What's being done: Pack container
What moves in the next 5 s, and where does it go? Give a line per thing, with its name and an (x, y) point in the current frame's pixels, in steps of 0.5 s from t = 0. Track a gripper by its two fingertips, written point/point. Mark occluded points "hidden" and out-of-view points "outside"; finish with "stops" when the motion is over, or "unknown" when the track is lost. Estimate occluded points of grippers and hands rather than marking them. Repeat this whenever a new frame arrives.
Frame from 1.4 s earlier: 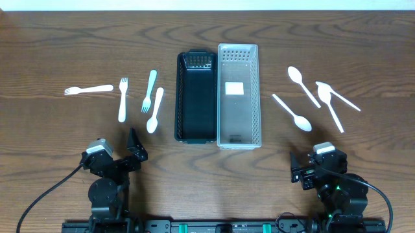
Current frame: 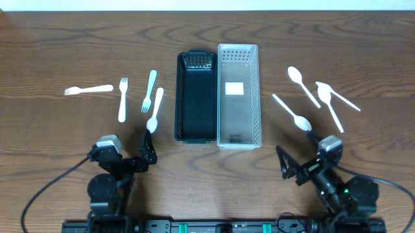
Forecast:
white plastic spoon: (331, 109) (331, 109) (331, 109) (331, 109) (331, 109) (330, 110) (329, 111) (328, 111) (328, 111) (326, 106) (324, 98)
robot's left gripper: (117, 135)/(147, 130) (106, 106)/(141, 101) (101, 102)/(135, 95) (97, 104)/(131, 96) stops
robot's right gripper: (277, 145)/(305, 131) (289, 95)/(320, 92) (304, 68)/(338, 66) (329, 97)/(353, 98) (327, 106)/(343, 107) (332, 108)/(339, 108) (329, 110)/(331, 110) (331, 107)/(331, 107) (327, 101)/(339, 103) (323, 108)/(331, 109) (327, 109)/(327, 109)

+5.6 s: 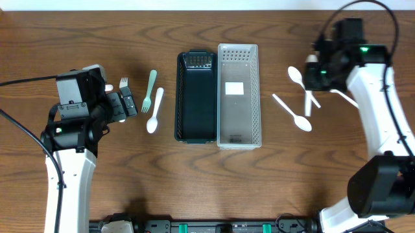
white plastic spoon: (310, 85) (246, 88) (237, 104) stops
white plastic spoon: (342, 95) (342, 95) (342, 95) (342, 95) (342, 95) (342, 95) (341, 95) (341, 97) (334, 94) (304, 78) (260, 81)
robot's right gripper: (303, 83)/(303, 83) (240, 88)/(240, 88) (231, 85)/(244, 84) (334, 55)/(363, 61) (329, 90)/(347, 85) (336, 92)/(350, 84) (339, 97)/(349, 91) (340, 99)/(345, 97) (341, 100)/(341, 100) (316, 82)/(316, 82) (246, 82)/(246, 82)

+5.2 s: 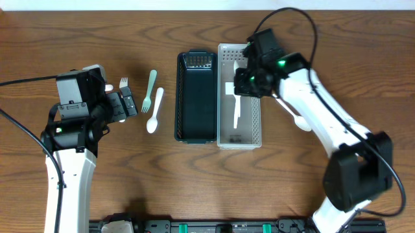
white plastic spoon: (237, 89) (232, 94) (227, 99) stops
white plastic spoon: hidden hidden (303, 86) (303, 86) (303, 86) (304, 88) (300, 85) (263, 72) (231, 106) (237, 120) (237, 120)
robot's right gripper: (236, 90)/(236, 90) (231, 76)/(245, 76) (322, 59)/(347, 57) (306, 88)/(320, 84) (299, 91)/(309, 88) (305, 91)/(307, 90) (306, 91)/(306, 91) (253, 76)/(254, 76) (220, 98)/(231, 97) (278, 67)/(293, 68) (289, 103)/(300, 99)

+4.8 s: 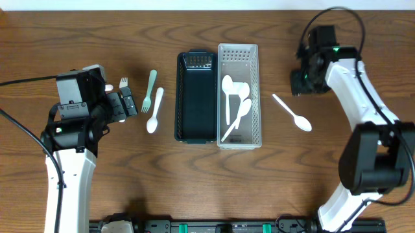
white plastic spoon: (293, 113) (293, 113) (292, 114) (292, 116) (252, 96) (225, 106) (226, 114) stops
robot's left gripper: (97, 105)/(131, 96) (97, 105)/(131, 96) (97, 105)/(131, 96) (97, 105)/(131, 96) (97, 105)/(131, 96) (97, 105)/(131, 96) (97, 105)/(131, 96) (98, 104)/(131, 95) (105, 110)/(137, 102) (109, 92)/(136, 91) (113, 100)/(136, 101)
robot's right gripper: (292, 90)/(306, 89) (288, 107)/(296, 102) (285, 113)/(288, 111) (288, 112)/(289, 111) (254, 75)/(255, 75) (221, 96)/(227, 97) (250, 65)/(275, 69) (345, 69)/(375, 88) (353, 74)/(383, 94) stops

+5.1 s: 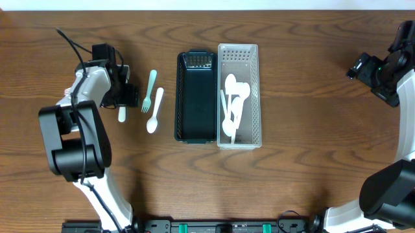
white plastic fork: (123, 100) (123, 100) (123, 102) (158, 97) (186, 95) (191, 107) (194, 117) stops
robot's left gripper: (113, 103)/(135, 103) (119, 103)/(128, 103) (122, 107)/(125, 107) (131, 88)/(134, 88) (193, 99)/(196, 100) (177, 91)/(201, 93) (85, 84)/(107, 71) (72, 102)/(76, 83) (84, 107)/(83, 89) (75, 88)/(72, 69) (74, 80)/(74, 62)

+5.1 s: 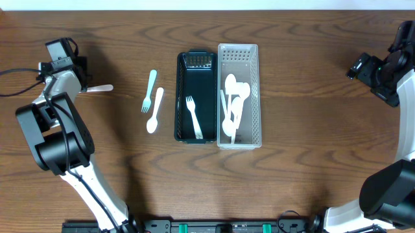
white plastic fork: (89, 89) (91, 97) (93, 104) (93, 105) (94, 104) (95, 102) (99, 108) (102, 116) (106, 110) (108, 103) (108, 103)
robot's left gripper: (78, 83)/(78, 65) (87, 98)/(89, 80) (85, 98)/(93, 82) (73, 101)/(94, 100) (78, 98)/(94, 107) (92, 102)/(106, 111) (94, 102)/(107, 111) (100, 116)/(106, 120) (106, 117)/(107, 117) (104, 102)/(104, 102) (96, 95)/(116, 98)

